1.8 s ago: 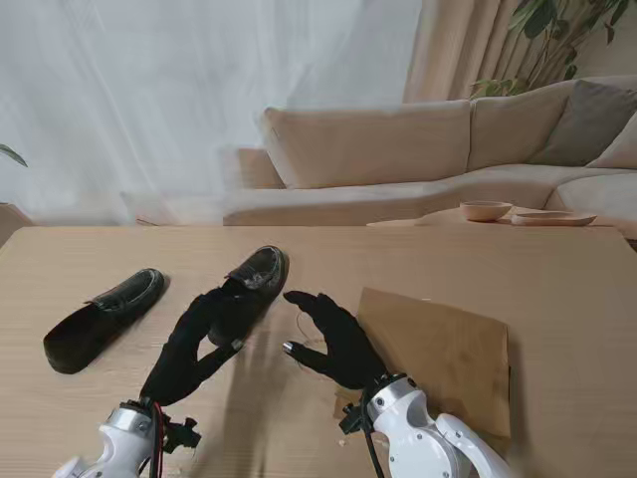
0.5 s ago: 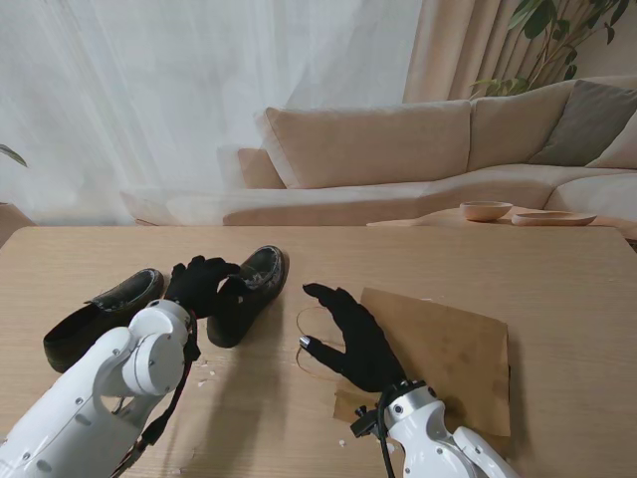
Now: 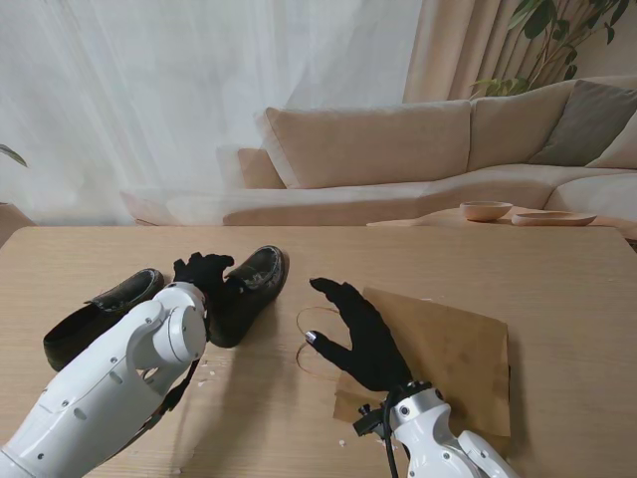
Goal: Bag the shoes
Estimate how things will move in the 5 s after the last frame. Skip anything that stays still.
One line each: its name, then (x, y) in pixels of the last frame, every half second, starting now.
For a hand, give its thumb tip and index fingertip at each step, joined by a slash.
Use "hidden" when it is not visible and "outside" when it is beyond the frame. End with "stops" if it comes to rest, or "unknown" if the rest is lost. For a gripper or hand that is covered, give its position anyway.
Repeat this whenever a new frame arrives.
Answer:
black leather loafer: (248, 296) (248, 296) (245, 300) (231, 306) (171, 325) (145, 336) (129, 334) (126, 337) (126, 342) stops
left hand: (230, 293)/(232, 262) (228, 295)/(227, 266) (227, 300)/(229, 275) (217, 305)/(224, 282) (163, 326)/(162, 300) (137, 338)/(132, 311) (124, 337)/(115, 310) (117, 341)/(105, 311) (111, 344)/(99, 310) (104, 343)/(96, 308) (103, 341)/(97, 307)
right hand: (308, 336)/(311, 282) (308, 336)/(311, 281) (307, 336)/(311, 281) (305, 336)/(308, 283) (300, 340)/(303, 285) (295, 343)/(297, 288) (293, 344)/(294, 289) stops

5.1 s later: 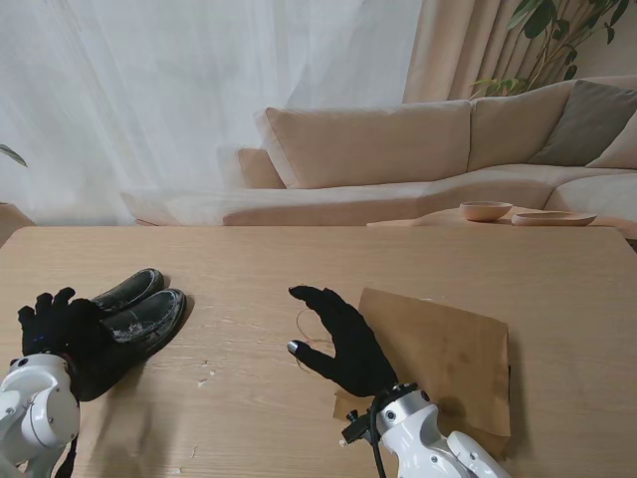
black leather loafer: (126, 344) (128, 342) (138, 334) (141, 332) (165, 327) (184, 329) (196, 337) (202, 344) (207, 344) (219, 346) (232, 357)
black leather loafer: (104, 321) (108, 316) (117, 309) (119, 308) (147, 299) (172, 294) (188, 298) (197, 303) (203, 304) (219, 303) (234, 313)
brown paper bag: (427, 371) (427, 371) (427, 371) (427, 371) (427, 371) (427, 371) (427, 371) (427, 371) (427, 371) (423, 371) (414, 373)
left hand: (104, 341)/(98, 307) (111, 337)/(107, 305) (122, 328)/(117, 300) (126, 326)/(121, 299) (150, 323)/(144, 293) (163, 326)/(162, 292) (173, 333)/(175, 295) (180, 338)/(185, 299) (186, 337)/(191, 298) (196, 338)/(203, 300) (206, 348)/(215, 309)
right hand: (289, 346)/(290, 291) (289, 344)/(289, 290) (288, 343)/(288, 290) (287, 343)/(287, 291) (285, 344)/(285, 292) (286, 344)/(287, 292) (311, 328)/(303, 284) (320, 316)/(312, 283) (313, 309)/(308, 298) (307, 303)/(302, 297) (304, 295)/(297, 290)

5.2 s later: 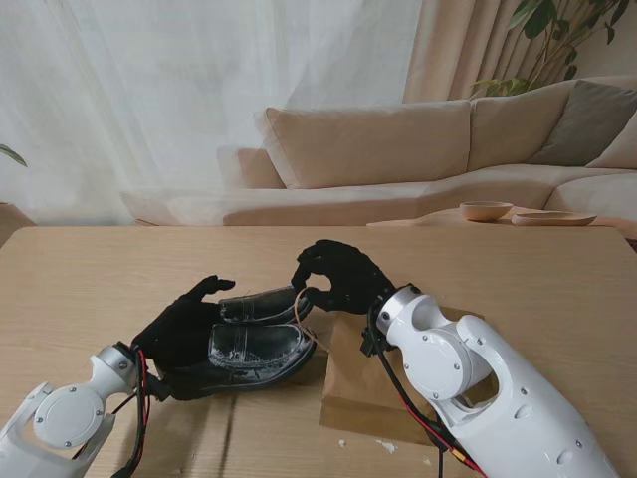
black leather loafer: (237, 361) (248, 373) (267, 379) (293, 390) (302, 396) (316, 398) (322, 403) (329, 407) (337, 409) (342, 409) (342, 405)
black leather loafer: (239, 317) (252, 328) (271, 333) (293, 343) (303, 348) (316, 350) (322, 355) (325, 358) hidden hidden hidden
brown paper bag: (410, 373) (408, 374) (404, 375) (395, 376) (384, 376) (374, 377) (366, 380) (365, 384) (366, 388) (367, 388) (364, 383)
left hand: (210, 352)/(220, 313) (221, 361)/(234, 322) (242, 365)/(254, 327) (266, 373)/(279, 336) (277, 380)/(292, 342) (291, 382)/(306, 344) (298, 386)/(313, 348) (307, 389)/(322, 352) (320, 389)/(333, 352) (324, 388)/(337, 351) (323, 383)/(336, 346)
right hand: (304, 293)/(296, 288) (301, 291)/(295, 290) (298, 294)/(290, 295) (286, 296)/(279, 297) (280, 294)/(272, 296) (267, 298)/(259, 300) (255, 303)/(246, 306) (248, 308)/(238, 312) (247, 313)/(237, 317) (250, 318)/(241, 324) (259, 324)/(250, 332)

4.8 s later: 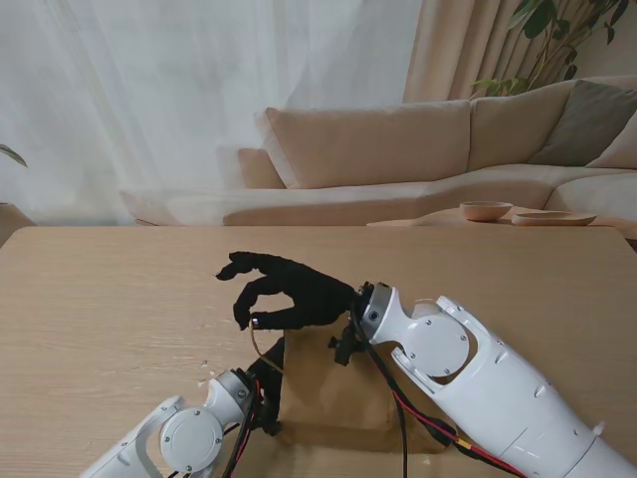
black leather loafer: (342, 405) (340, 404) (340, 404) (334, 400) (338, 398) (350, 398) (351, 393) (344, 388) stops
brown paper bag: (364, 383) (362, 383) (362, 383) (356, 378) (357, 377) (367, 376) (363, 371) (353, 364) (350, 362) stops
left hand: (324, 384)/(337, 349) (320, 379)/(332, 342) (320, 376)/(331, 339) (308, 371)/(318, 334) (325, 371)/(336, 335) (341, 371)/(349, 335) (334, 365)/(341, 330) (319, 358)/(326, 325) (318, 359)/(325, 325) (314, 360)/(320, 326) (295, 360)/(302, 328)
right hand: (253, 321)/(244, 328) (271, 330)/(262, 341) (276, 329)/(268, 343) (286, 326)/(282, 344) (260, 329)/(256, 348) (256, 328)/(255, 348) (262, 328)/(261, 347) (265, 324)/(265, 343) (270, 321)/(269, 340) (274, 321)/(272, 340) (276, 320)/(274, 337)

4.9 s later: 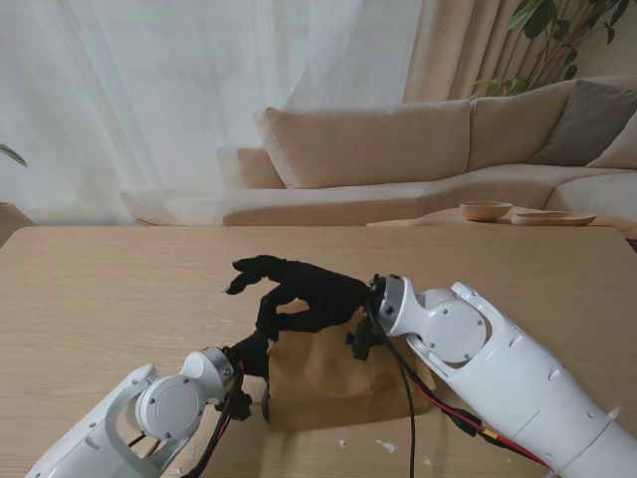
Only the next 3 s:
left hand: (301, 358)/(308, 326) (272, 365)/(279, 336) (240, 352)/(250, 325) (232, 340)/(241, 307) (233, 340)/(236, 303) (243, 352)/(243, 311) (235, 333)/(233, 297)
right hand: (276, 321)/(274, 339) (277, 316)/(274, 333) (271, 306)/(260, 313) (285, 304)/(268, 277) (281, 318)/(274, 279) (278, 335)/(275, 292) (282, 340)/(279, 295)

